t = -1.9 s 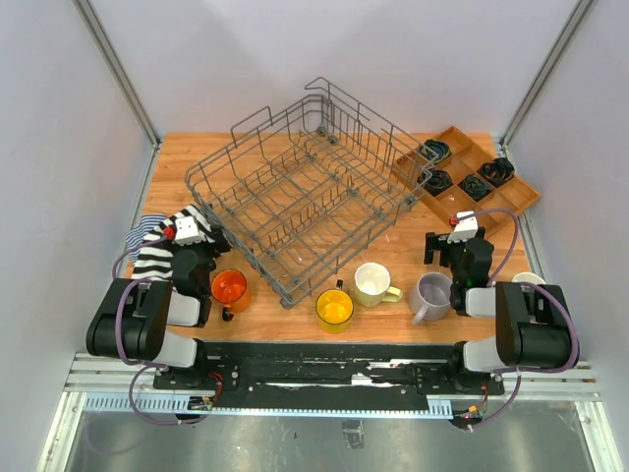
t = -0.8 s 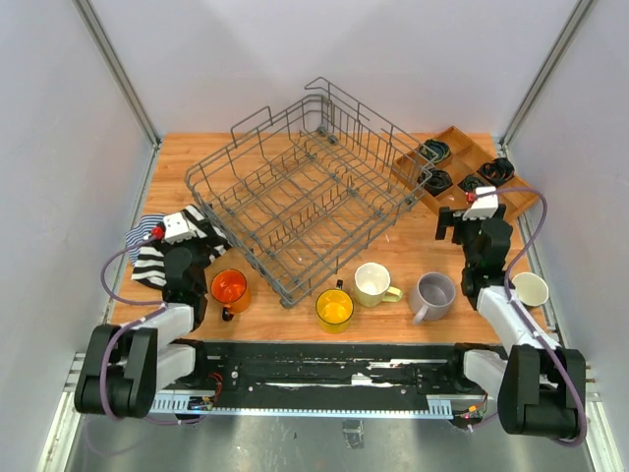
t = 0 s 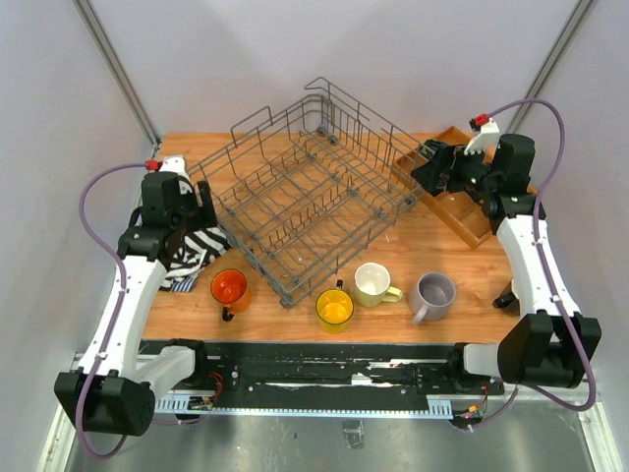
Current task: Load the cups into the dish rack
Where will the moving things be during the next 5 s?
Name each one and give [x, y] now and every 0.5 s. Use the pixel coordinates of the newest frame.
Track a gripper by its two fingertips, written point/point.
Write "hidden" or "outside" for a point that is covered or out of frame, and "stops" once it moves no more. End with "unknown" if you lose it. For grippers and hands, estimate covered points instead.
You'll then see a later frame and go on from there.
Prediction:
orange mug: [231, 291] [231, 291] [231, 291] [231, 291] [231, 291] [233, 282] [233, 270] [230, 240] [262, 184] [287, 152] [290, 143]
robot's left gripper: [182, 216]/[212, 211] [193, 242]/[218, 234] [199, 283]/[218, 270] [205, 286]/[221, 275] [211, 291]/[223, 283] [218, 288]/[219, 287] [218, 280]/[220, 279] [215, 246]/[216, 245] [238, 174]/[239, 173] [281, 154]/[282, 153] [283, 148]/[283, 148]
robot's right gripper: [412, 172]/[440, 169] [404, 170]/[428, 166] [404, 168]/[427, 164] [404, 166]/[427, 161] [404, 163]/[427, 158] [404, 162]/[427, 159] [401, 155]/[419, 158] [372, 166]/[385, 169] [337, 183]/[341, 187] [315, 178]/[317, 184] [304, 168]/[304, 172]

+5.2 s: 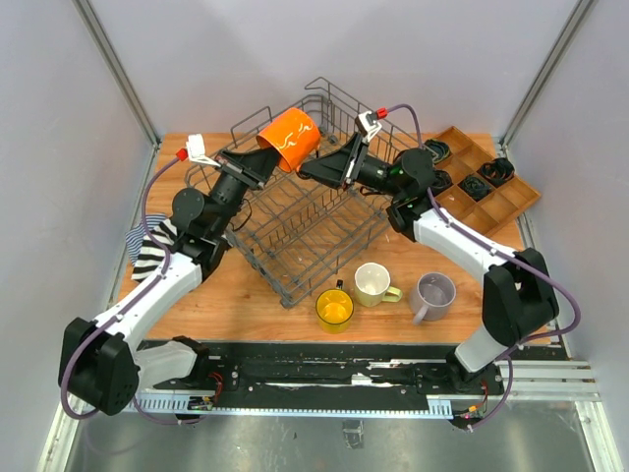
orange mug: [289, 140] [287, 136] [287, 135] [285, 135] [281, 140] [281, 124] [299, 117] [308, 129] [304, 131] [301, 134] [302, 142]
robot's left gripper: [282, 146]/[283, 146] [281, 142]/[282, 142] [279, 141]/[279, 141] [280, 140]/[280, 140] [272, 142]/[280, 136] [234, 172]/[249, 160] [227, 178]/[248, 164] [227, 179]/[248, 165] [226, 184]/[248, 170] [222, 184]/[244, 170] [219, 184]/[242, 170]
robot's right gripper: [301, 166]/[300, 169] [299, 160]/[296, 164] [296, 159]/[294, 162] [293, 161]/[293, 162] [290, 165]/[289, 167] [290, 144]/[291, 145] [307, 137]/[310, 137] [318, 146]/[321, 145] [311, 146]/[314, 145] [309, 148]/[312, 146] [308, 161]/[311, 160]

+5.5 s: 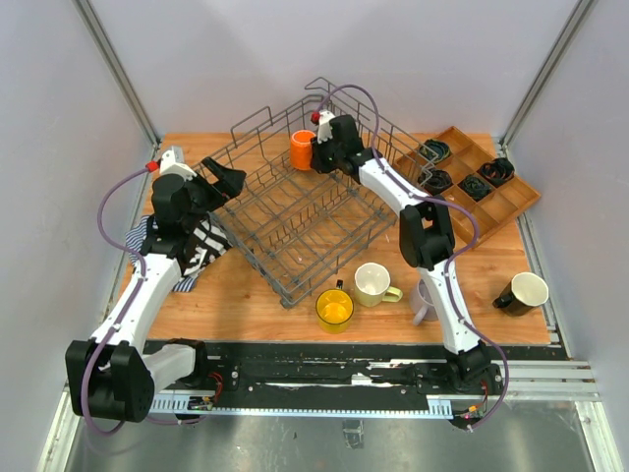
robot's left gripper: [219, 186]/[242, 172] [218, 188]/[242, 175] [218, 188]/[243, 176] [224, 191]/[249, 181] [239, 207]/[265, 200] [250, 240]/[275, 234] [269, 286]/[289, 282] [311, 323]/[331, 322] [324, 342]/[341, 332] [329, 355]/[344, 346] [334, 339]/[350, 331]
robot's right gripper: [312, 165]/[315, 164] [313, 167]/[316, 166] [312, 170]/[319, 167] [316, 174]/[325, 170] [316, 172]/[341, 160] [322, 156]/[351, 147] [361, 180]/[396, 176] [378, 205]/[415, 202] [394, 216]/[432, 212] [407, 230]/[446, 224] [413, 238]/[452, 231]

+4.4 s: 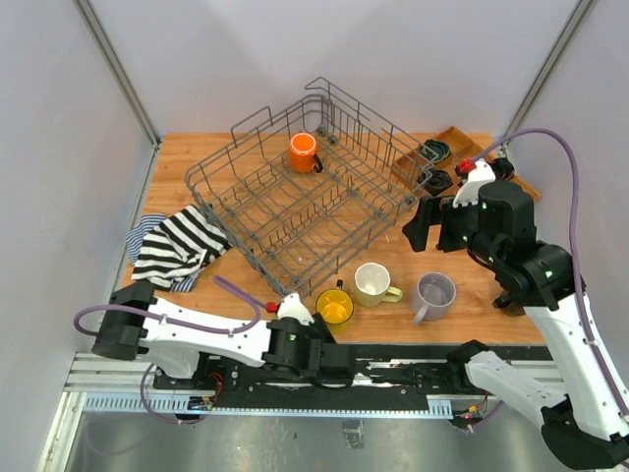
yellow mug: [334, 309] [334, 309] [334, 309] [334, 309] [334, 309] [334, 309] [336, 309] [335, 308] [338, 308] [343, 311] [349, 312]
robot's left gripper: [322, 355]/[337, 347] [334, 343]/[351, 334] [327, 323]/[345, 317] [312, 328]/[331, 323] [306, 324]/[328, 319] [309, 316]/[334, 314] [308, 320]/[332, 315] [316, 313]/[338, 307] [318, 315]/[336, 308] [327, 313]/[330, 312] [325, 311]/[328, 310]
robot's right gripper: [406, 227]/[444, 221] [412, 237]/[451, 230] [414, 248]/[453, 239] [413, 264]/[450, 253] [415, 270]/[451, 259] [416, 272]/[452, 260] [416, 272]/[452, 261] [415, 273]/[451, 261] stops

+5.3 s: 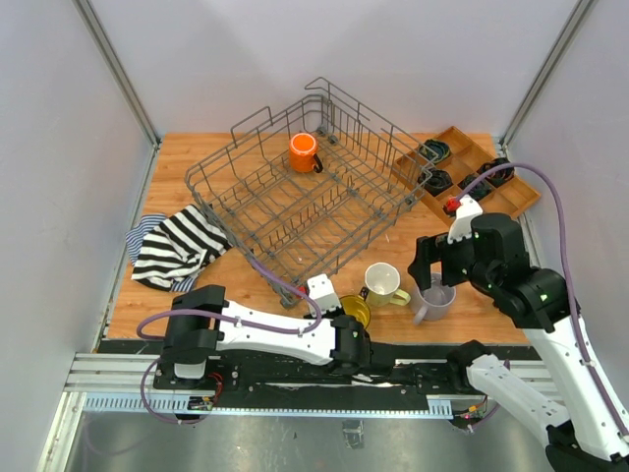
yellow mug: [352, 313] [367, 325] [350, 301] [326, 274] [364, 259] [397, 255] [369, 229] [314, 198] [330, 231] [330, 221] [329, 217]
robot's left gripper: [330, 314]/[332, 313] [346, 320]/[349, 320] [350, 299]/[354, 300] [302, 262]/[305, 262] [330, 243]/[334, 243] [397, 250]/[401, 251] [339, 194]/[343, 195] [298, 181]/[301, 184] [312, 211]/[315, 213] [313, 201]/[316, 204] [320, 202]/[322, 204]
robot's right gripper: [409, 268]/[446, 257] [406, 260]/[442, 251] [402, 263]/[436, 259] [384, 279]/[408, 288] [377, 260]/[400, 272] [416, 241]/[445, 258] [417, 247]/[447, 264] [403, 240]/[423, 260] [391, 228]/[395, 247] [365, 228]/[368, 245] [350, 219]/[352, 231]

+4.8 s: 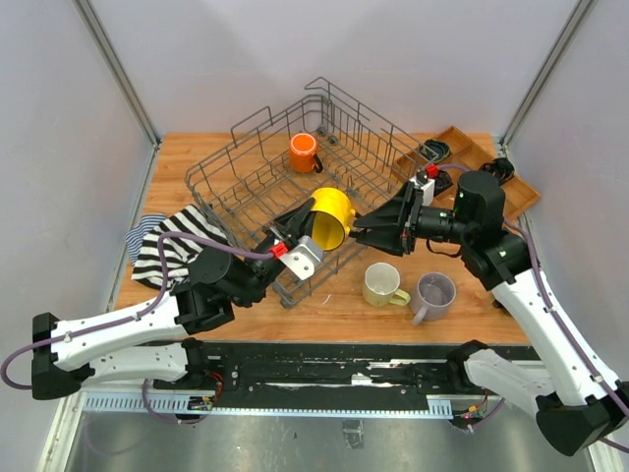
yellow mug: [330, 218] [327, 214] [320, 212] [313, 210] [303, 201] [281, 166] [272, 139] [289, 138] [278, 130] [274, 135] [275, 146]
robot's left gripper: [317, 201]/[319, 203] [315, 197]/[317, 200] [306, 195]/[308, 197] [298, 189]/[308, 199] [262, 176]/[297, 202] [238, 180]/[277, 207] [301, 184]/[331, 219] [305, 135]/[330, 160] [284, 140]/[312, 153] [268, 136]/[298, 146] [263, 143]/[293, 151]
robot's right gripper: [354, 224]/[356, 237] [344, 216]/[345, 226] [334, 223]/[334, 225] [332, 223]/[332, 227] [324, 213]/[324, 216] [297, 178]/[298, 180] [286, 148]/[288, 149] [302, 151]/[304, 151] [289, 144]/[292, 143] [285, 148]/[288, 146] [287, 161]/[289, 160]

